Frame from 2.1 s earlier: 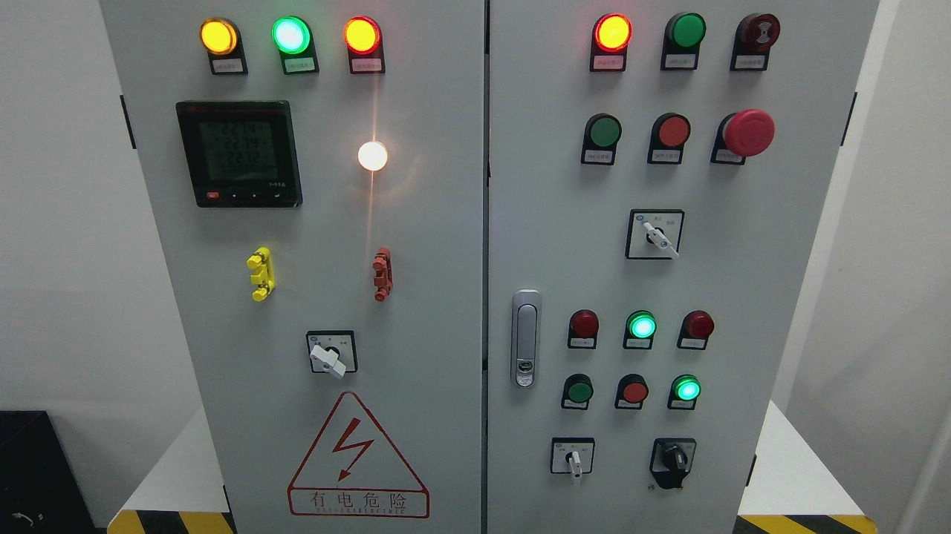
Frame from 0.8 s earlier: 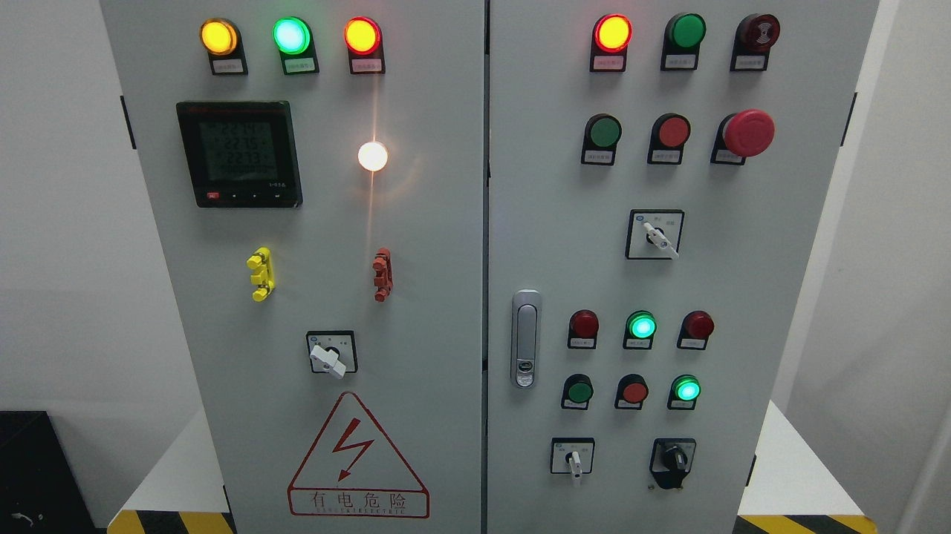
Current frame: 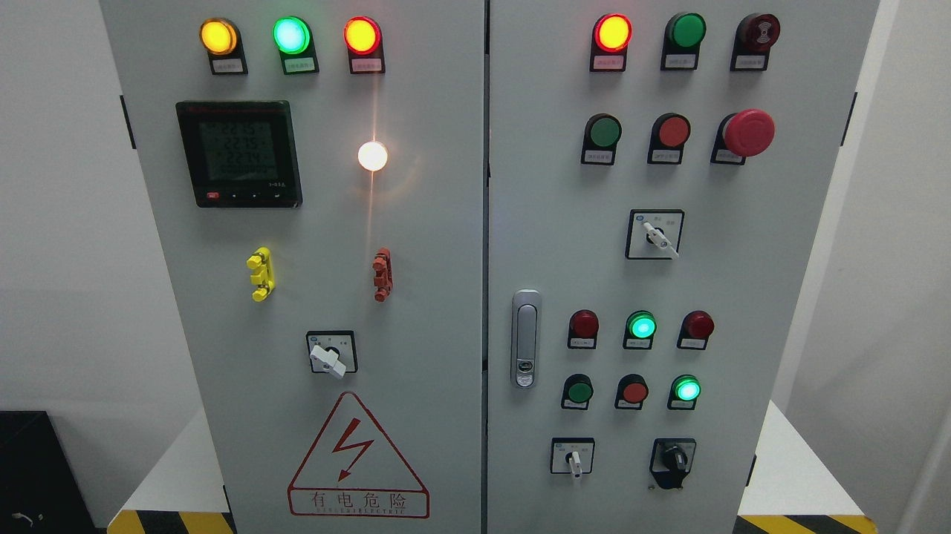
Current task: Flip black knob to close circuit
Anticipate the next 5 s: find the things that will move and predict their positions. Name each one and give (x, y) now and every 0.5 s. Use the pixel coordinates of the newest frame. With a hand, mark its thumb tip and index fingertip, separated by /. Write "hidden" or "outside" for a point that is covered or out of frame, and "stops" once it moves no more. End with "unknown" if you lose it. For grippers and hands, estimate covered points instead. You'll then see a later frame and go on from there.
grey robot hand: outside outside outside outside outside outside outside (641, 517)/(699, 516) (646, 501)/(703, 503) (653, 487)/(709, 492) (655, 483)/(712, 487)

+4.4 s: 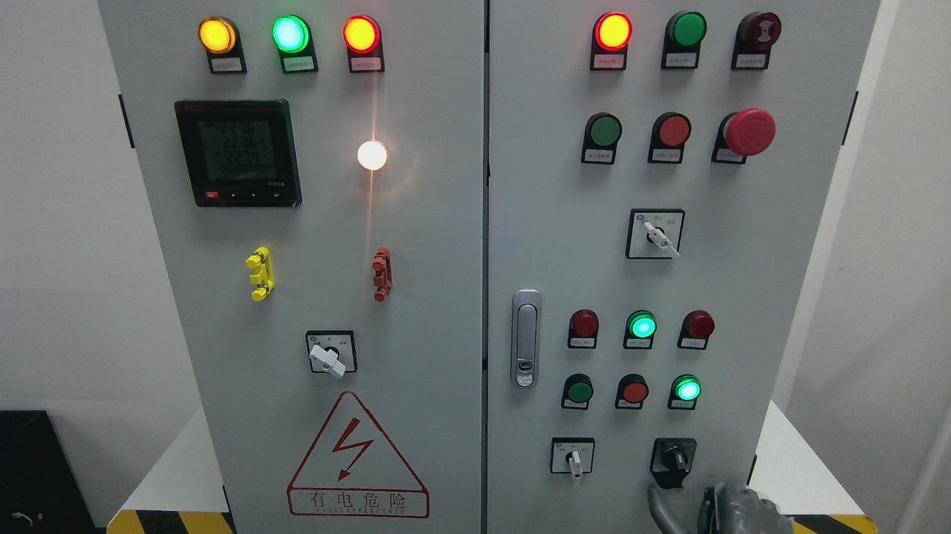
grey robot hand: (652, 488)/(709, 492) (655, 484)/(711, 488) (658, 480)/(714, 484) (660, 476)/(716, 481) (666, 478)/(724, 479) (678, 484)/(734, 479) (685, 484)/(743, 479) (687, 482)/(744, 478) (685, 482)/(743, 478) (677, 479)/(736, 476) (664, 477)/(722, 478)

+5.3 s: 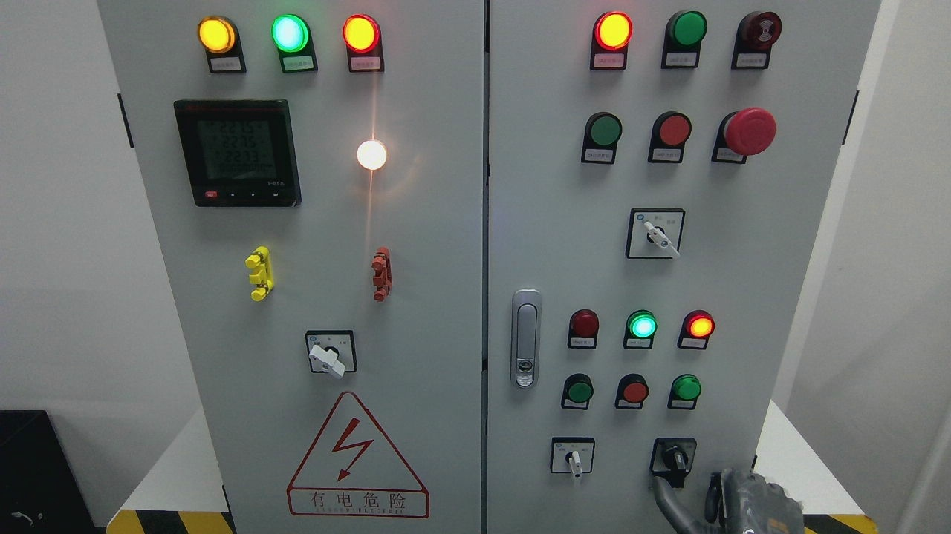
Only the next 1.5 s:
grey robot hand: (658, 479)/(715, 481) (649, 516)/(709, 515) outside outside

